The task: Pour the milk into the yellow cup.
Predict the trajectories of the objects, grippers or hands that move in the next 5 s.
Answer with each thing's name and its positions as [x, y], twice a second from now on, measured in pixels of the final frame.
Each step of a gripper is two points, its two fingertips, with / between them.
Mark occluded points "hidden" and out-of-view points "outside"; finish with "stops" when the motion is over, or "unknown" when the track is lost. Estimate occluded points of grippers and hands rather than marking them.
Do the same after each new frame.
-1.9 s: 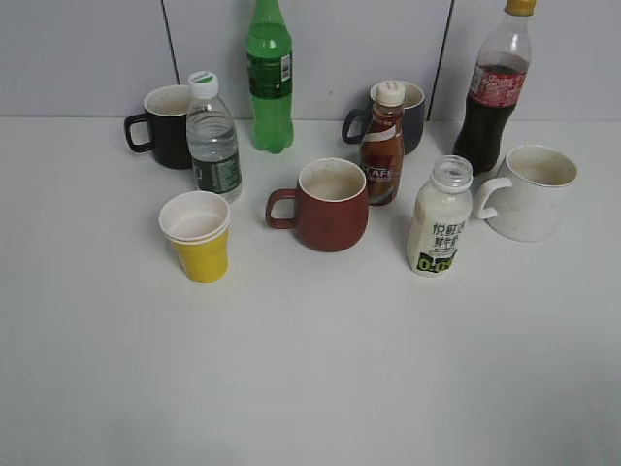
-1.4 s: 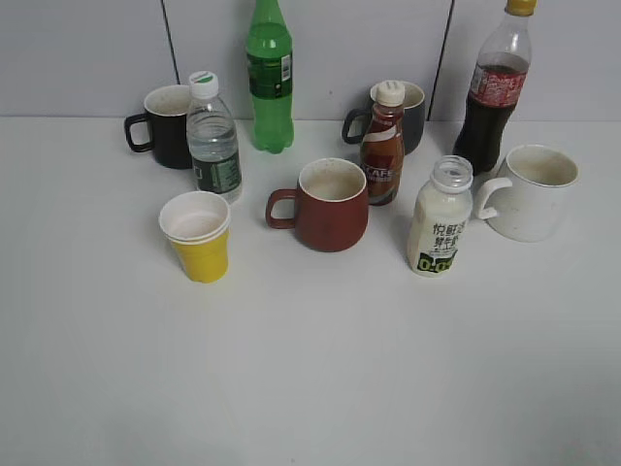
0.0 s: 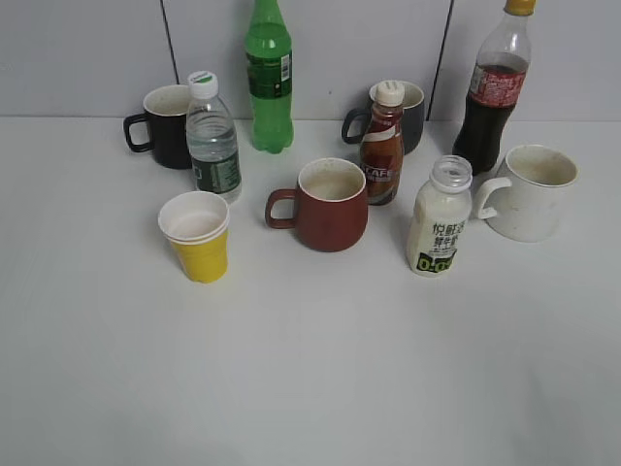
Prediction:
yellow paper cup: [197, 236] [197, 236] [197, 236] [197, 236] [197, 236] [197, 236] [204, 230] [210, 225] [208, 223] [209, 222] [212, 217]
robot's left gripper: outside outside outside/[37, 136] [44, 233]/[91, 244] [147, 246]/[178, 273] [179, 240]/[205, 265] [218, 215]/[245, 240] [216, 213]/[242, 235] [208, 220]/[239, 244] [214, 221]/[240, 240] [222, 225]/[241, 240]
robot's right gripper: outside outside [513, 110]/[568, 101] [473, 203]/[522, 189] [447, 219]/[491, 205] [447, 212]/[492, 199] [448, 212]/[492, 199] [449, 208]/[494, 194] [451, 206]/[495, 193] [452, 205]/[497, 193] [447, 218]/[494, 205]

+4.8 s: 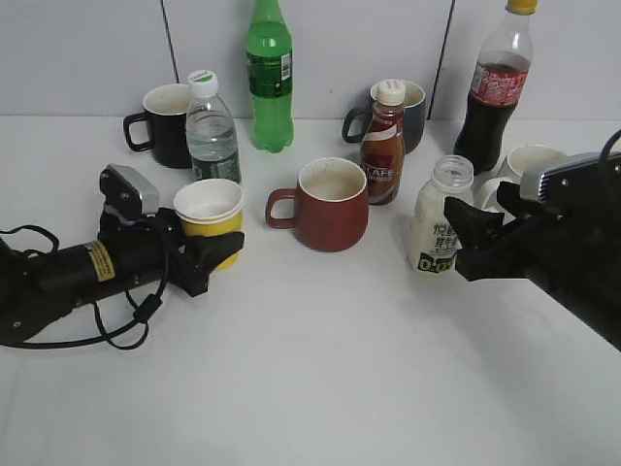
yellow paper cup: [211, 222] [215, 206] [216, 204] [216, 204] [229, 200] [245, 195] [261, 190] [278, 195] [296, 204] [304, 210] [308, 216]
white milk bottle: [440, 217] [441, 217] [447, 212] [447, 212] [429, 191] [407, 165] [385, 138] [374, 135] [367, 138] [362, 139] [358, 139]
robot's left gripper: [218, 223]/[238, 238] [227, 207]/[245, 225] [228, 204]/[246, 222] [228, 204]/[246, 222] [228, 203]/[245, 221] [237, 210]/[254, 229] [269, 189]/[287, 211] [303, 209]/[321, 233] [309, 206]/[327, 230] [312, 210]/[329, 235] [317, 215]/[335, 241]
robot's right gripper: [452, 205]/[497, 193] [430, 249]/[478, 235] [436, 246]/[484, 235] [418, 234]/[464, 223] [414, 221]/[447, 213] [409, 206]/[441, 191] [372, 157]/[402, 131] [348, 147]/[367, 108] [351, 149]/[362, 108] [354, 149]/[359, 107] [355, 142]/[356, 101]

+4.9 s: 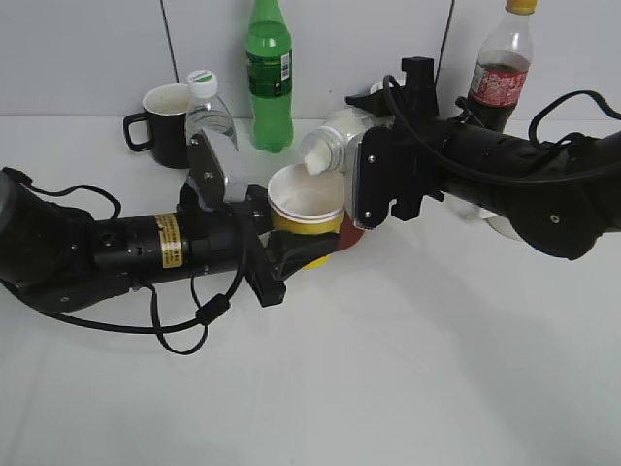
yellow paper cup: [308, 215] [310, 224] [310, 226] [310, 224] [310, 217] [296, 199] [228, 194] [215, 202] [208, 211] [207, 213] [204, 215]
white milk bottle: [358, 140] [357, 136] [356, 135] [356, 135] [360, 134] [376, 117] [450, 114] [459, 144] [460, 172] [456, 177] [438, 194]
robot's left gripper: [317, 214]/[334, 240] [317, 223]/[334, 250] [317, 227]/[333, 254] [317, 227]/[333, 254] [321, 218]/[337, 244] [310, 200]/[328, 225] [241, 194]/[259, 212] [210, 200]/[230, 215] [214, 213]/[234, 226] [210, 213]/[238, 233] [203, 216]/[232, 236]
robot's right gripper: [354, 143]/[356, 102] [354, 139]/[355, 97] [355, 138]/[355, 97] [355, 138]/[355, 97] [356, 137]/[359, 95] [358, 129]/[379, 91] [416, 136]/[452, 124] [425, 185]/[459, 174] [422, 191]/[455, 180] [419, 195]/[452, 183] [404, 210]/[435, 198]

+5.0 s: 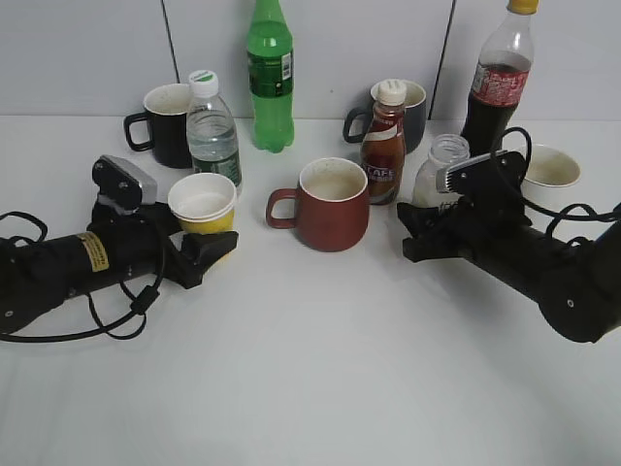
robot's left gripper: [202, 217]/[232, 237] [190, 229]/[222, 251] [148, 236]/[186, 254] [107, 246]/[151, 255] [58, 254]/[111, 264] outside outside outside outside outside outside
robot's right gripper: [404, 210]/[434, 199] [401, 221]/[435, 207] [408, 232]/[446, 219] [431, 264]/[472, 252] [446, 264]/[495, 243] outside outside outside outside outside outside

